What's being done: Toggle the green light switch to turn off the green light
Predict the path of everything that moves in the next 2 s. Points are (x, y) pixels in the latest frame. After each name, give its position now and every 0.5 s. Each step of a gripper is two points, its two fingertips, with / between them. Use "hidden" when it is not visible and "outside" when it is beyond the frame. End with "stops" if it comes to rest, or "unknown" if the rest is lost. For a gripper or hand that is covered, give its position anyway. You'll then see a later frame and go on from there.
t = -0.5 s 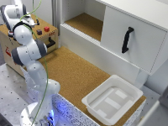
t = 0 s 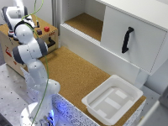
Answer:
gripper: (24, 34)/(24, 34) (25, 30)/(25, 30) (29, 24)/(26, 24) (37, 26)/(28, 24) (44, 30)/(35, 27)

